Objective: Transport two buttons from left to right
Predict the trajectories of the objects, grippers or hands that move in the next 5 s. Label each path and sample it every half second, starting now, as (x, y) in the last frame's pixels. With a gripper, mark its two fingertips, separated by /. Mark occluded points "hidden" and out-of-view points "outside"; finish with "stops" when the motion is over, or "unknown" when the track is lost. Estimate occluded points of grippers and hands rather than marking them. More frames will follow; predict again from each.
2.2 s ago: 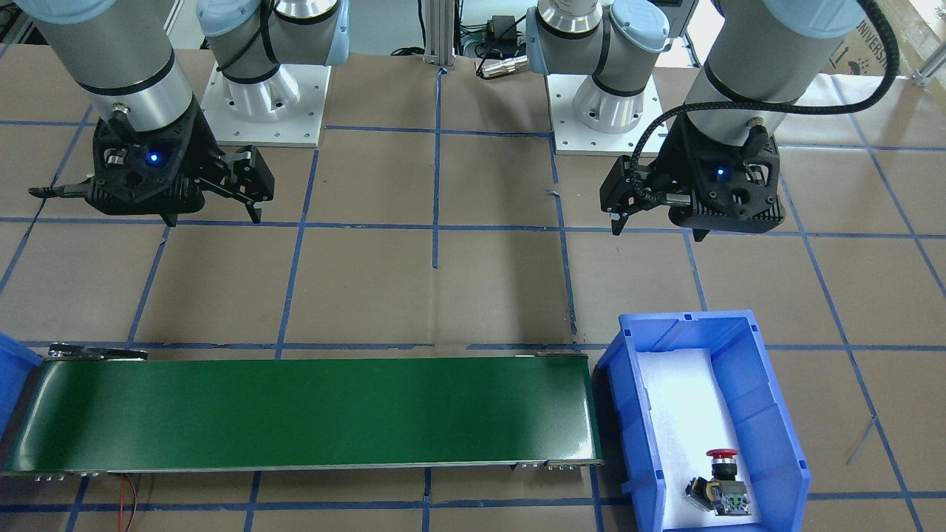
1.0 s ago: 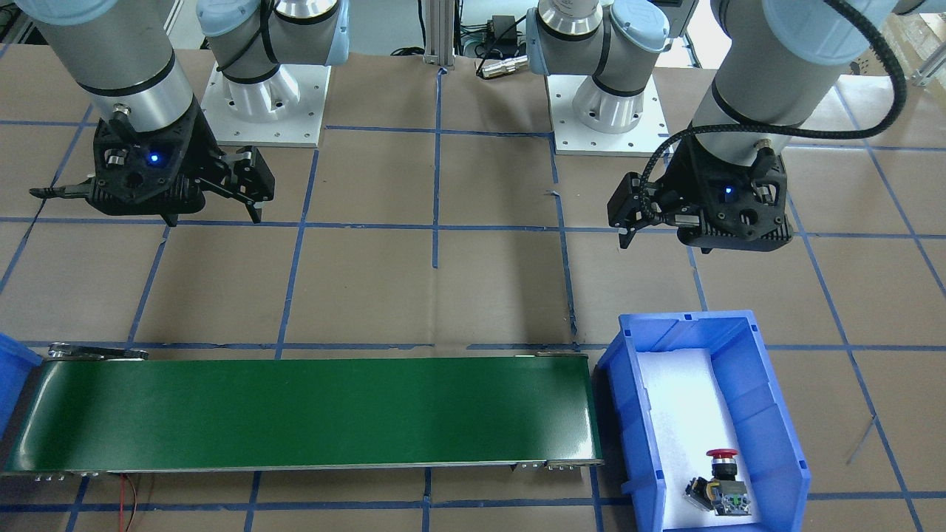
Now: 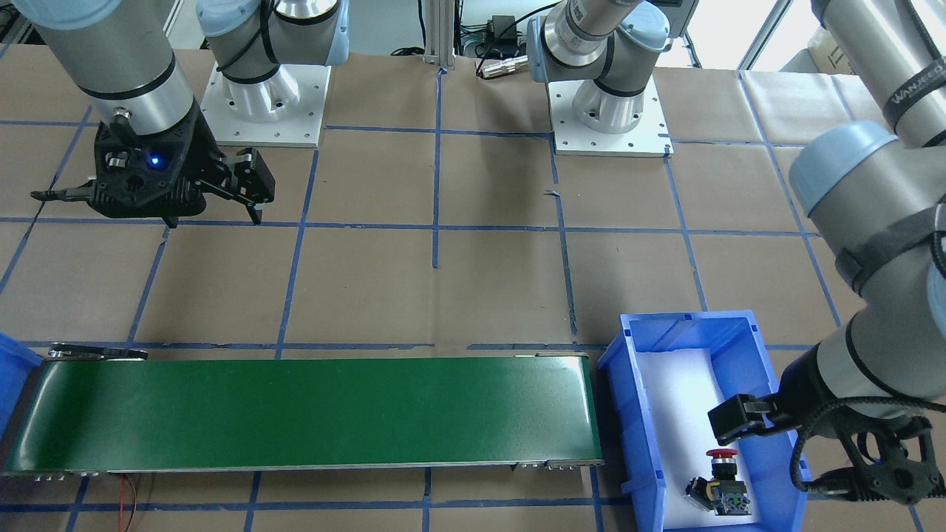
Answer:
red push button: (727, 483) (727, 483) (727, 483) (727, 483) (732, 487) (736, 490) (729, 457) (724, 436) hidden hidden hidden
robot's left gripper: (794, 429)/(721, 435) (779, 481)/(710, 487) (767, 485)/(700, 490) (760, 486)/(695, 491) (753, 489)/(696, 493) (750, 501)/(721, 501) (765, 483)/(733, 484) (704, 443)/(671, 445) (584, 434)/(553, 438) (542, 442)/(514, 446) (546, 439)/(507, 444)

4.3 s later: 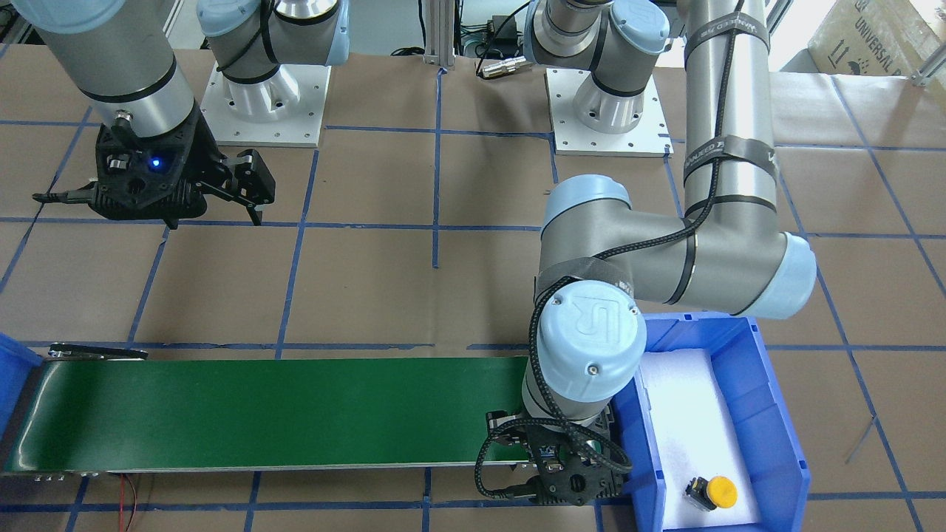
red push button: hidden hidden (511, 437) (505, 437) (497, 437) (489, 437) (480, 437) (473, 437) (464, 437) (455, 437) (446, 437)
robot's left gripper: (557, 437)/(527, 440) (539, 444)/(511, 448) (565, 422)/(503, 430) (629, 402)/(559, 414) (755, 367)/(682, 379) (784, 366)/(705, 371) (787, 361)/(706, 360) (782, 365)/(702, 364) (782, 362)/(702, 361) (786, 358)/(705, 357) (788, 354)/(708, 349)
robot's right gripper: (257, 222)/(181, 225) (257, 221)/(181, 224) (257, 222)/(181, 225) (253, 223)/(177, 225) (254, 223)/(177, 225) (253, 223)/(176, 225) (250, 229)/(172, 231) (249, 230)/(171, 233) (249, 230)/(171, 232) (249, 230)/(171, 233) (252, 245)/(175, 248)

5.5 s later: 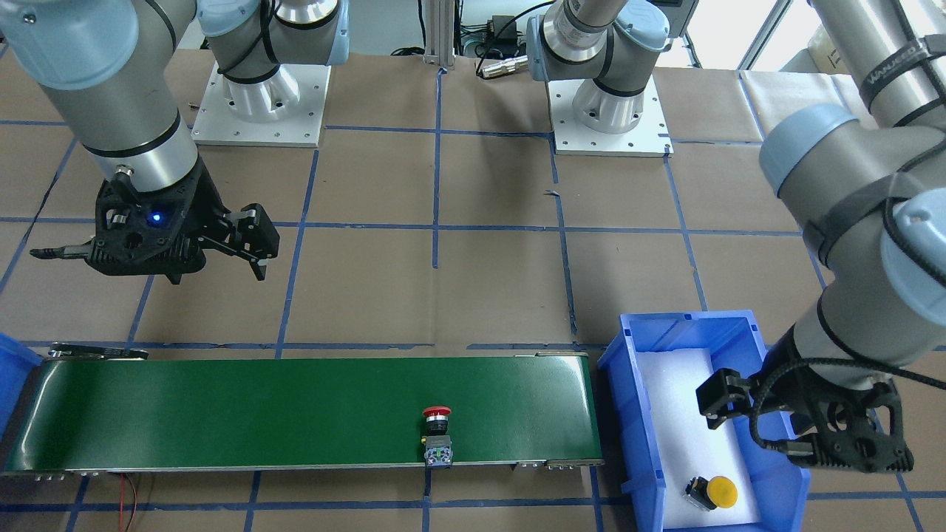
red push button: (438, 437) (429, 438) (421, 439) (413, 439) (408, 439) hidden hidden (323, 445) hidden hidden hidden
yellow push button: (712, 492) (712, 492) (712, 492) (712, 492) (712, 492) (709, 489) (697, 477) (685, 462) (681, 436) stops
robot's left gripper: (790, 422)/(713, 418) (766, 467)/(695, 462) (757, 483)/(688, 479) (748, 492)/(682, 488) (745, 503)/(680, 499) (751, 506)/(686, 503) (743, 509)/(698, 507) (730, 511)/(713, 511) (750, 506)/(732, 506) (757, 477)/(702, 475) (762, 445)/(696, 449)
robot's right gripper: (260, 276)/(183, 279) (276, 308)/(202, 312) (368, 386)/(297, 390) (408, 430)/(339, 433) (424, 461)/(356, 465) (421, 462)/(357, 466) (401, 465)/(371, 467) (340, 474)/(310, 477) (160, 464)/(126, 471) outside outside

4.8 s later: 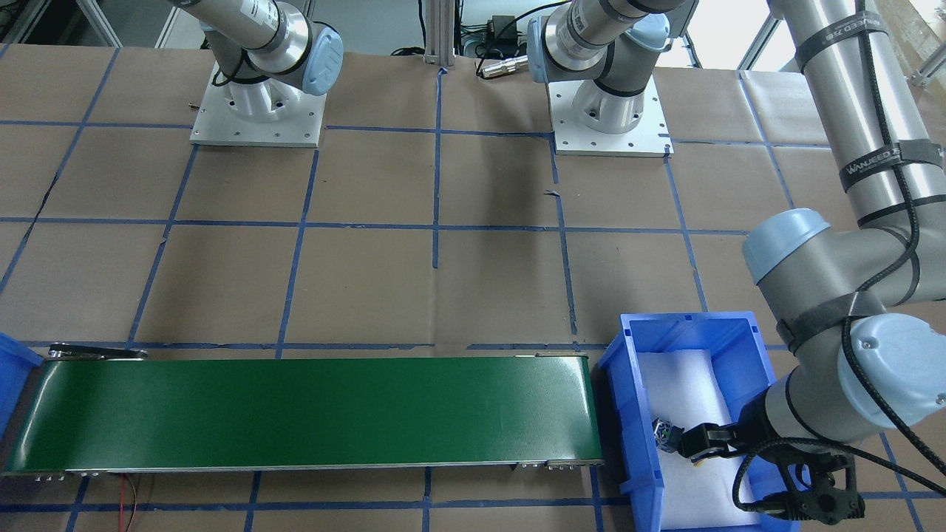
robot's left gripper: (761, 452)/(695, 455) (774, 440)/(706, 444) (772, 450)/(701, 432) (770, 460)/(706, 413) (738, 450)/(687, 397) (726, 465)/(687, 407) (710, 473)/(675, 416) (706, 473)/(673, 415) (699, 472)/(670, 413) stops
robot's right gripper: outside outside outside outside outside outside outside outside outside outside (181, 423)/(101, 435)

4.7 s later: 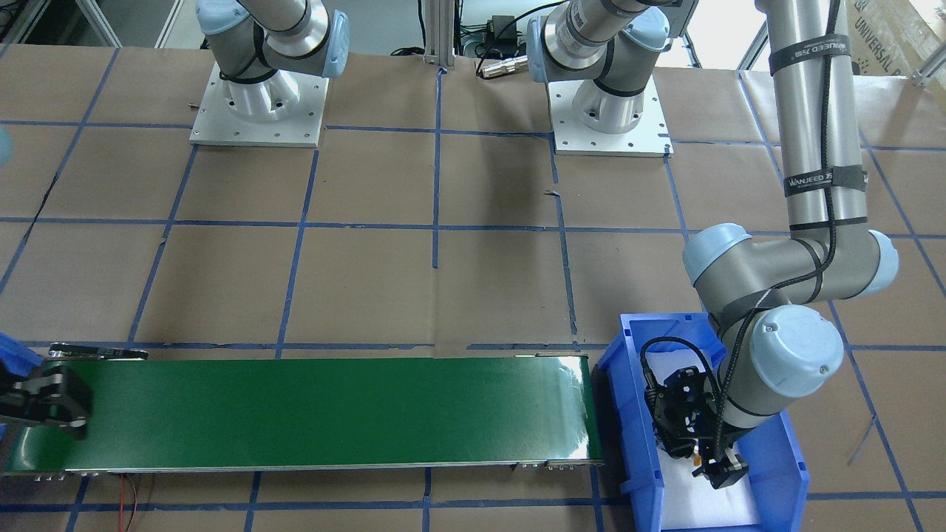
yellow push button: (680, 440) hidden hidden hidden (694, 446) (710, 434) (714, 404) (656, 402) (604, 406) (561, 414) (539, 413)
robot's left gripper: (697, 469)/(670, 411) (692, 470)/(666, 413) (688, 471)/(663, 418) (683, 465)/(666, 430) (696, 461)/(682, 434) (721, 439)/(704, 411) (726, 408)/(703, 381) (660, 403)/(637, 378) (598, 409)/(577, 384) (561, 431)/(542, 407) (579, 437)/(534, 390)
robot's right gripper: (67, 435)/outside (227, 399)/(149, 406) (256, 298)/(175, 301) (259, 247)/(179, 249) (257, 236)/(178, 236) (256, 222)/(178, 221) (256, 213)/(176, 213) (258, 207)/(179, 207) stops

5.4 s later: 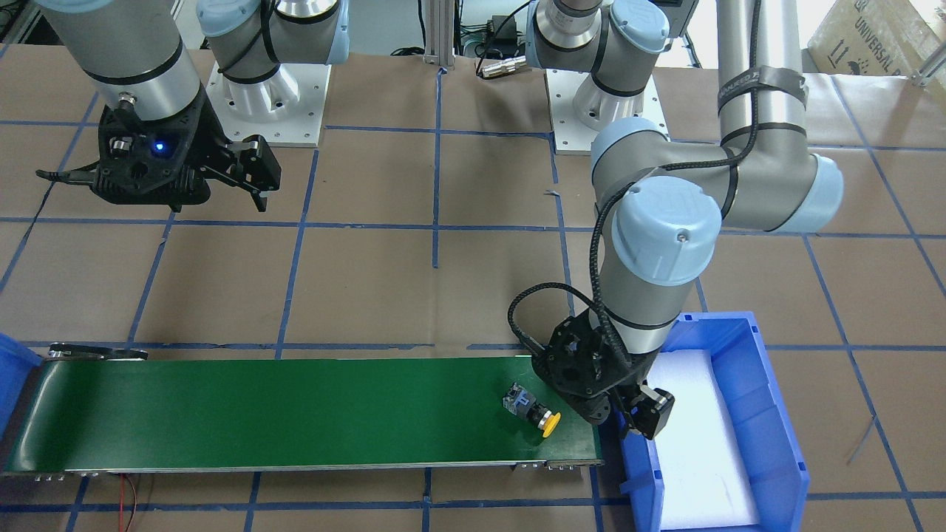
yellow push button: (532, 409) (523, 409) (514, 409) (504, 409) (494, 410) (485, 411) (474, 411) (463, 411) (453, 412) (444, 412) (435, 412)
robot's left gripper: (623, 431)/(569, 383) (691, 409)/(622, 370) (743, 330)/(668, 308) (742, 244)/(672, 239) (747, 262)/(678, 259) (748, 254)/(677, 252) (763, 243)/(689, 244) (749, 249)/(674, 247) (736, 247)/(662, 243) stops
robot's right gripper: (262, 208)/(185, 208) (262, 208)/(186, 208) (263, 209)/(187, 211) (265, 207)/(188, 214) (267, 206)/(191, 216) (266, 214)/(189, 216) (265, 216)/(189, 215) (265, 215)/(190, 214) (265, 217)/(189, 217) (269, 237)/(192, 244) (297, 262)/(225, 279)

